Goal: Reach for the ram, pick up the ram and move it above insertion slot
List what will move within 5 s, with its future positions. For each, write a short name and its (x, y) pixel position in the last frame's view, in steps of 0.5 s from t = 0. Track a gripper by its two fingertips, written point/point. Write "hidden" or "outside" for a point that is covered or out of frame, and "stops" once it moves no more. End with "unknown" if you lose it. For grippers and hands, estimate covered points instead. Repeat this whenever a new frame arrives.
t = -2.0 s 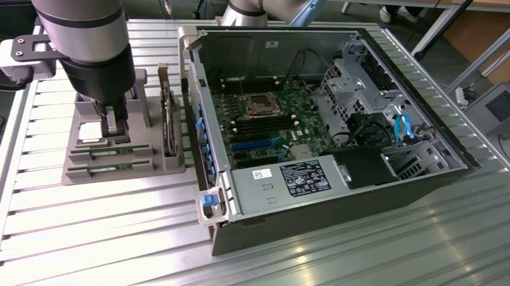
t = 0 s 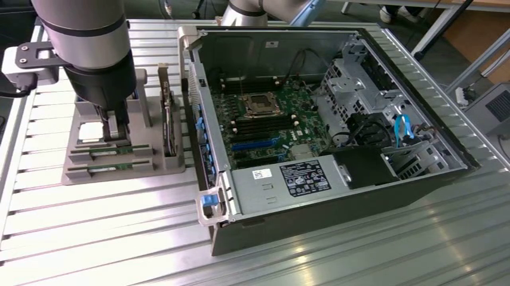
gripper: (122, 133)/(123, 143) (123, 135)/(124, 145) (123, 137)/(124, 146) (122, 138)/(123, 148) (118, 140)/(119, 150) (117, 143)/(118, 153) (116, 145)/(117, 155) (116, 147)/(117, 157) (114, 149)/(115, 159) stops

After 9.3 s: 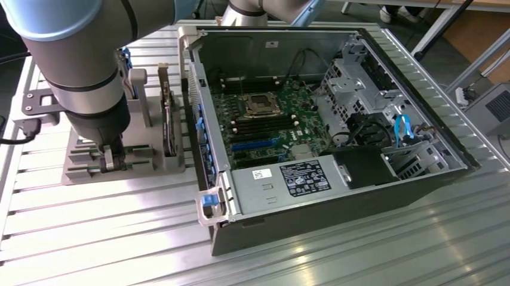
gripper: (118, 159)/(118, 168) (118, 159)/(118, 169) (115, 161)/(116, 170) (113, 161)/(114, 171) (113, 163)/(114, 169) (113, 165)/(113, 167) (113, 165)/(113, 167) (113, 165)/(113, 167) (113, 165)/(113, 166) (112, 162)/(112, 164) (111, 160)/(111, 162)

